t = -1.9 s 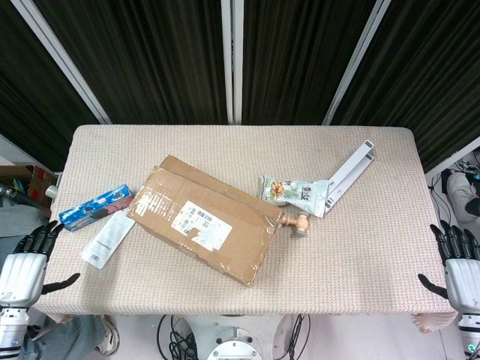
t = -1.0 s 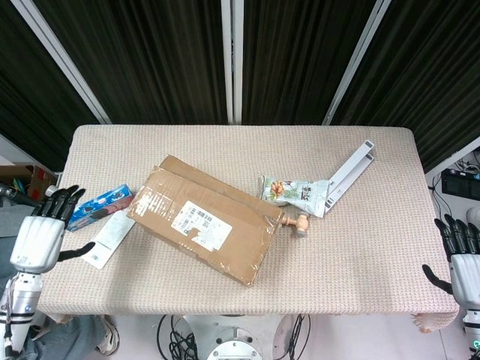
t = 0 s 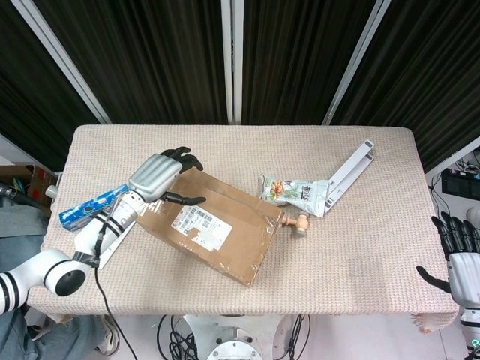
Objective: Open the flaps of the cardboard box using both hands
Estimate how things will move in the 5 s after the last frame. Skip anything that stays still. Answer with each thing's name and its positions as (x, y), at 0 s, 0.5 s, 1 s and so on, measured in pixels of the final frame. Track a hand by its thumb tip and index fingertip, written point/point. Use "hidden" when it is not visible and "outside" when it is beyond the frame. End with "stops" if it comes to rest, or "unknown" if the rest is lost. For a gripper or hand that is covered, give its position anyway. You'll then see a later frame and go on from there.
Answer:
left robot hand: (205, 200)/(202, 169) (207, 205)/(198, 183) (205, 206)/(191, 188) (191, 220)/(176, 199) (140, 243)/(128, 229) (86, 254)/(81, 215) (49, 272)/(31, 215) (44, 280)/(25, 226) stops
right robot hand: (417, 266)/(432, 218) (419, 266)/(435, 216) (418, 264)/(435, 215) (411, 261)/(428, 212) (401, 260)/(415, 211) (379, 261)/(386, 211) (306, 263)/(281, 220) (267, 264)/(236, 227) (253, 261)/(225, 226) (255, 253)/(223, 218) (270, 226)/(244, 183)

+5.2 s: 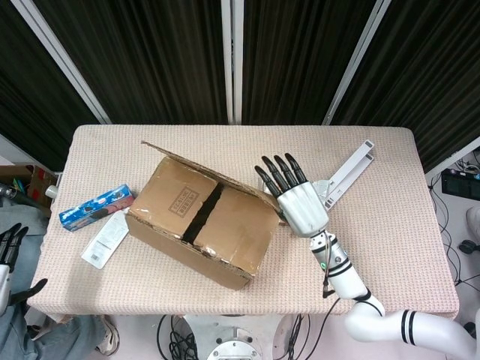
left robot hand: (47, 280)/(28, 227) (53, 275)/(40, 223) (58, 271)/(47, 218) (59, 269)/(45, 216) (53, 274)/(33, 221) (45, 275)/(22, 222) (40, 274)/(16, 222) (37, 274)/(12, 221) stops
right robot hand: (277, 213)/(255, 166) (286, 184)/(283, 140) (307, 165)/(319, 119) (287, 193)/(283, 146) (239, 232)/(218, 219) (225, 239)/(206, 227) (216, 237)/(195, 223) (213, 235)/(195, 221) (213, 233)/(199, 223) (212, 233)/(201, 223) (209, 225)/(202, 215)

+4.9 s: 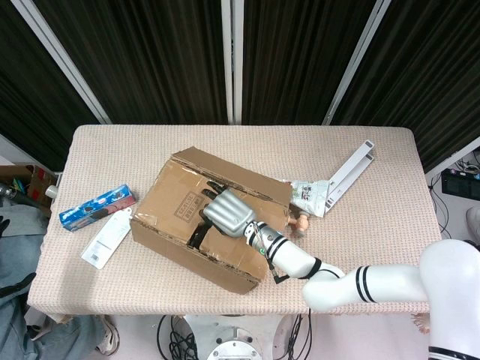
left robot hand: (35, 273)/(9, 220) (38, 272)/(13, 218) (47, 272)/(24, 216) (60, 271)/(41, 214) (71, 273)/(55, 216) (93, 266)/(84, 209) (185, 243)/(202, 187) (214, 230)/(247, 178) (202, 224)/(236, 177) (184, 214)/(215, 163) (159, 189)/(185, 129)
right robot hand: (209, 227)/(201, 217) (211, 219)/(205, 208) (233, 220)/(227, 211) (268, 225)/(261, 216) (317, 233)/(307, 235) (349, 236)/(326, 193) (410, 201)/(417, 150) (432, 196)/(447, 145) (426, 199)/(442, 147) (419, 201)/(434, 148) (411, 202)/(423, 149)

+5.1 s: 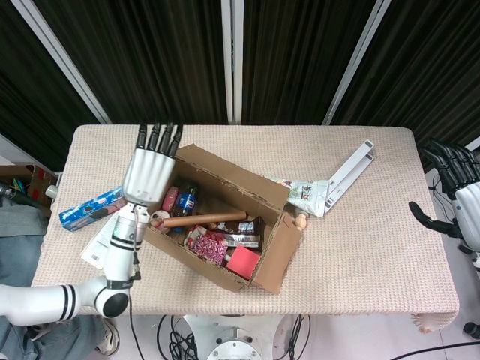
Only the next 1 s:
left robot hand: (156, 186)/(181, 124) (113, 168)/(121, 112) (70, 221)/(68, 165)
right robot hand: (410, 202)/(421, 149) (409, 212)/(418, 159) (440, 245)/(451, 196)

